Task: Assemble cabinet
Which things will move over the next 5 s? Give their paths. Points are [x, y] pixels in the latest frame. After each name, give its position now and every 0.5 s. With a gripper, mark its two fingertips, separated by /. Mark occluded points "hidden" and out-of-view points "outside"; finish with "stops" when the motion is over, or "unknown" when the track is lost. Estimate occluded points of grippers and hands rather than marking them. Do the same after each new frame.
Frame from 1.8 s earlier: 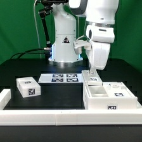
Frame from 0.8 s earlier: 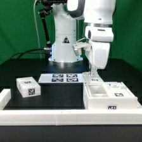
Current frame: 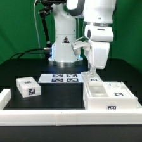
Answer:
white cabinet door: [92, 78] [92, 79] [92, 80] [92, 80] [95, 83] [95, 85] [96, 87] [98, 89] stops
robot gripper: [93, 76]/[92, 75] [92, 78]/[91, 76] [93, 79]/[92, 77] [93, 79]/[92, 77] [95, 81]/[94, 80] [95, 83]/[94, 81] [97, 85]/[96, 84] [98, 88]/[97, 86] [99, 90]/[97, 86] [98, 90]/[94, 81] [93, 83]/[92, 76]

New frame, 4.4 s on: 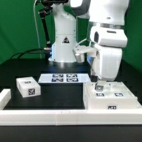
robot gripper: [99, 92]/[94, 82] [94, 85]/[92, 77] [90, 78]/[90, 72] [85, 73]/[89, 68] [83, 72]/[92, 69] [79, 73]/[99, 70] [80, 73]/[108, 72] [84, 76]/[114, 75] [87, 80]/[117, 79] [86, 90]/[115, 88] [85, 92]/[114, 89]

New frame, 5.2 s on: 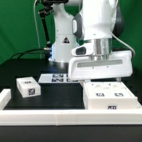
white cabinet door: [98, 90] [98, 90] [98, 90] [97, 90] [98, 87] [98, 83] [99, 81] [99, 82] [99, 83] [99, 87] [100, 90]
white cabinet body: [108, 97] [108, 97] [108, 97] [108, 97] [108, 94] [108, 89] [108, 86] [108, 85] [108, 85] [109, 86] [110, 87]
robot gripper: [85, 94]/[115, 91] [85, 96]/[114, 93] [92, 96]/[109, 94] [94, 96]/[106, 94] [94, 89]/[106, 88] [96, 78]/[107, 77] [97, 68]/[108, 67] [98, 63]/[109, 63] [100, 59]/[110, 58] [98, 58]/[113, 57] [96, 57]/[116, 56]

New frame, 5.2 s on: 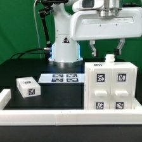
white cabinet top block: [28, 87] [28, 87] [28, 87] [28, 87] [28, 87] [28, 87] [28, 87] [28, 87] [29, 87] [30, 83] [37, 66]
robot gripper: [96, 57]/[117, 55] [74, 60]/[100, 58] [53, 63]/[83, 61] [34, 70]/[64, 66] [23, 75]/[53, 70] [18, 81]/[46, 75] [15, 85]/[41, 79] [14, 88]/[41, 82] [16, 91]/[39, 85] [20, 87]/[38, 83] [26, 69]/[46, 66]

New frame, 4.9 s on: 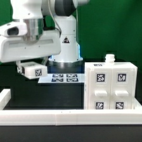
white cabinet top block: [32, 70] [55, 50] [87, 44] [96, 45] [103, 46] [108, 49] [108, 49] [112, 49] [115, 51] [115, 53] [114, 54]
robot gripper: [22, 73]/[42, 70] [43, 54]/[64, 51] [74, 48]/[98, 45] [83, 48]/[107, 46] [90, 50]/[114, 47] [96, 53]/[119, 49] [96, 53]/[120, 50] [100, 53]/[124, 50] [103, 55]/[127, 51] [102, 57]/[127, 53] [101, 58]/[126, 54]

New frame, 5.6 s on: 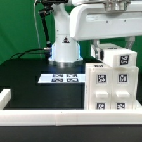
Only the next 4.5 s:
robot gripper: [100, 59]/[126, 55] [97, 58]/[126, 56] [98, 57]/[125, 57] [102, 56]/[123, 58] [107, 55]/[119, 58] [110, 54]/[114, 59] [112, 49]/[114, 53] [115, 42]/[117, 43] [116, 37]/[122, 34] [112, 39]/[130, 33]

